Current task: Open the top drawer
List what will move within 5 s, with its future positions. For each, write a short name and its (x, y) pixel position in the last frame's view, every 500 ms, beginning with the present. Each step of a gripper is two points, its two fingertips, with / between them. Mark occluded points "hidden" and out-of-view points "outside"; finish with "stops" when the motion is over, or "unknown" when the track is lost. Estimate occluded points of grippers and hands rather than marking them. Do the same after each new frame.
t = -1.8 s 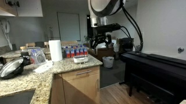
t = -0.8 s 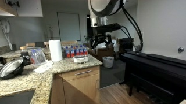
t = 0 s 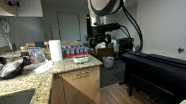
gripper: (106, 49)/(95, 53) (104, 51)/(93, 54) (102, 57)/(92, 61) (98, 62)/(89, 66) (97, 68)/(90, 74) (97, 68)/(89, 73) (93, 74)/(85, 79) (96, 81)/(88, 86) (98, 86)/(91, 92) (102, 83)/(98, 92) (104, 82)/(105, 92)

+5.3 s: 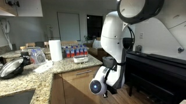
gripper: (104, 83)/(106, 93) (103, 83)/(106, 92) (100, 81)/(102, 90) (98, 80)/(101, 90) (95, 77)/(95, 86) (94, 75)/(93, 83) (94, 75)/(93, 83) (90, 74)/(89, 81) (86, 71)/(85, 77) (84, 69)/(85, 76) (83, 72)/(84, 78)

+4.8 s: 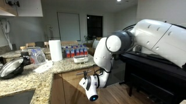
gripper: (84, 71)/(85, 78) (81, 71)/(82, 77) (82, 71)/(83, 77) (83, 72)/(84, 77) (83, 71)/(83, 73) stops

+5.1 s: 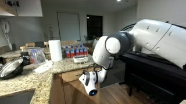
wooden drawer with metal handle: (82, 75) (82, 76) (83, 77) (84, 78) (85, 79) stops
gripper: (83, 72)/(83, 73) (83, 73)/(83, 74) (85, 77)/(85, 78) (82, 80)/(82, 81) (82, 80)/(82, 82) (82, 80)/(82, 82) (83, 81)/(84, 85) (84, 82)/(87, 91) (82, 79)/(84, 88) (79, 77)/(81, 87) (74, 67)/(73, 77)

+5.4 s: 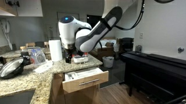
gripper: (73, 54)/(70, 62) (77, 55)/(70, 61) (80, 66)/(72, 69) (86, 66)/(78, 68) (89, 69)/(80, 70) (90, 69)/(81, 70) (92, 72)/(83, 74) (93, 73)/(85, 76) (92, 73)/(84, 75) (91, 75)/(83, 77) (91, 75)/(83, 78)

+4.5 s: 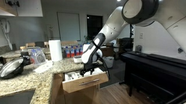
wooden drawer with metal handle: (85, 80) (85, 80) (85, 80) (86, 82) (87, 83) (88, 85) stops
gripper: (91, 75)/(83, 78) (91, 75)/(83, 78) (91, 77)/(83, 79) (92, 78)/(84, 81) (94, 80)/(85, 83) (96, 83)/(87, 85) (97, 84)/(88, 86) (97, 84)/(87, 85) (97, 75)/(88, 75) (102, 71)/(93, 72) (103, 73)/(93, 75)

